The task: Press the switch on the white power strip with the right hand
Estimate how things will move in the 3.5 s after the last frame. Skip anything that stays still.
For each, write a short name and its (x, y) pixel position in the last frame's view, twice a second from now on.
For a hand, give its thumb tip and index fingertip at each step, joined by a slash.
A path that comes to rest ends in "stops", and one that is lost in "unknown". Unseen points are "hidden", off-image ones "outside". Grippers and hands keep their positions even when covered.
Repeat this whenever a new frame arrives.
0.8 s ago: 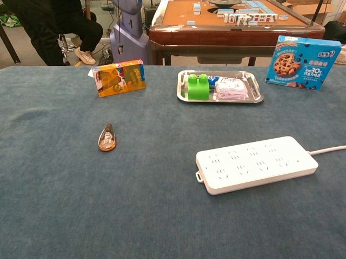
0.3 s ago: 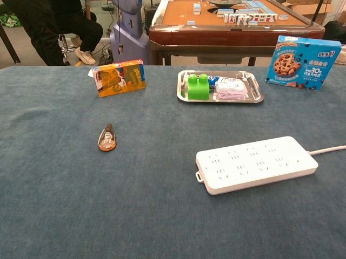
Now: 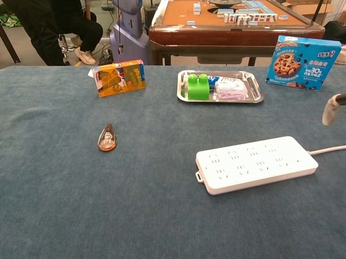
right robot hand: (345, 112)/(327, 123) (321, 121)/(302, 134) (306, 130)/(289, 144) (305, 136)/(288, 149) (307, 139)/(289, 152) (306, 139)/(291, 154) (331, 113)/(308, 127) outside

